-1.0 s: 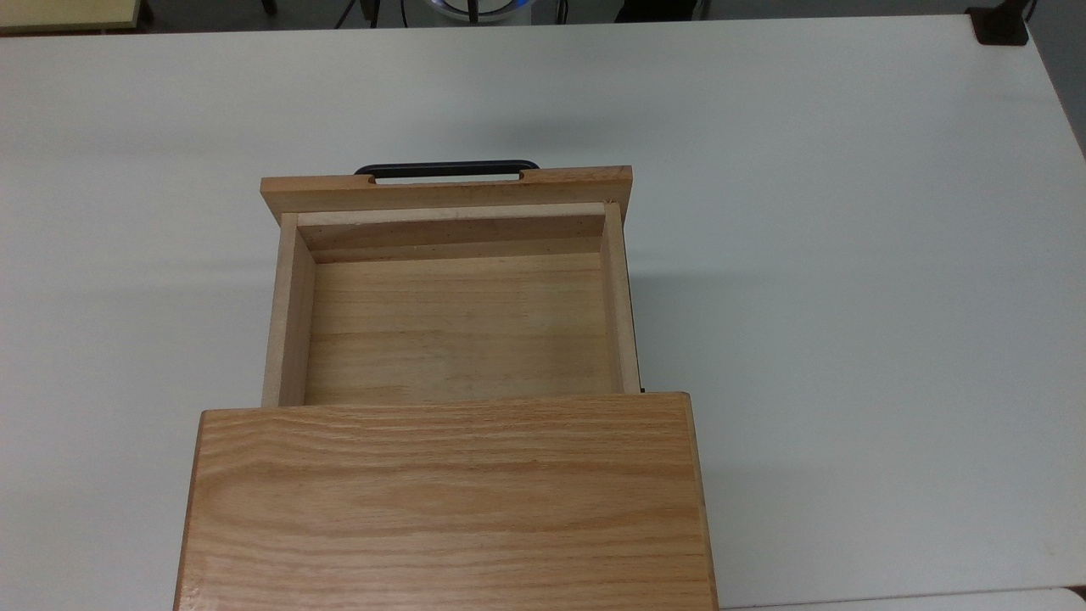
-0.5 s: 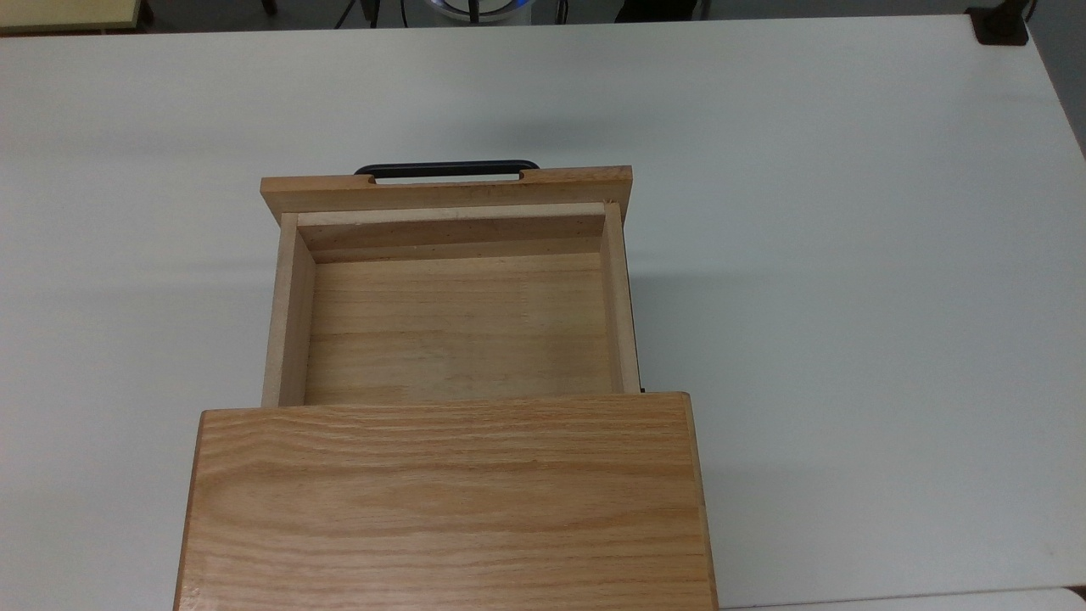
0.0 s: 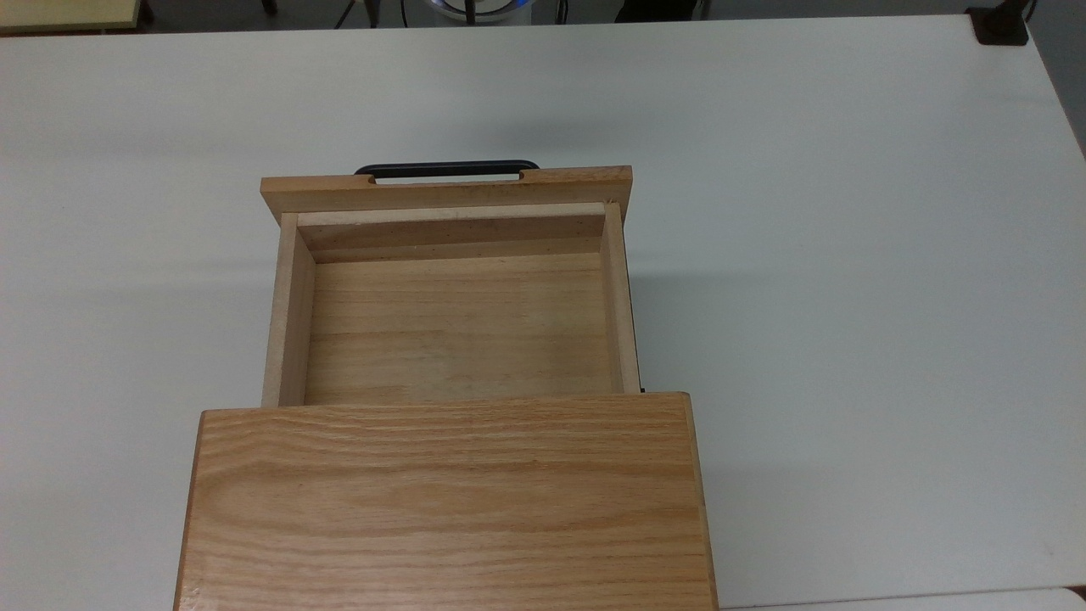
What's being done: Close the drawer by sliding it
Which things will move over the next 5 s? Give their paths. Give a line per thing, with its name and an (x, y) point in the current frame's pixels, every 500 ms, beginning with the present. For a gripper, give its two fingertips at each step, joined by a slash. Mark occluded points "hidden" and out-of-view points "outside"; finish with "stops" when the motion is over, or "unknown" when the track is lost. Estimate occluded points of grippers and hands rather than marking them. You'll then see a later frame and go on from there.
wooden drawer with black handle: (453, 305) (453, 305) (453, 305) (453, 305) (453, 324) (453, 410) (453, 502) (453, 540) stops
black two-finger gripper: (467, 24)/(473, 24) (420, 40)/(430, 40) (427, 93)/(435, 93) (433, 164)/(440, 164) (445, 199)/(453, 199) (445, 286)/(455, 286) (440, 375)/(451, 375) (438, 408)/(449, 408) (440, 343)/(449, 343) (439, 188)/(450, 188) (434, 78)/(448, 78)

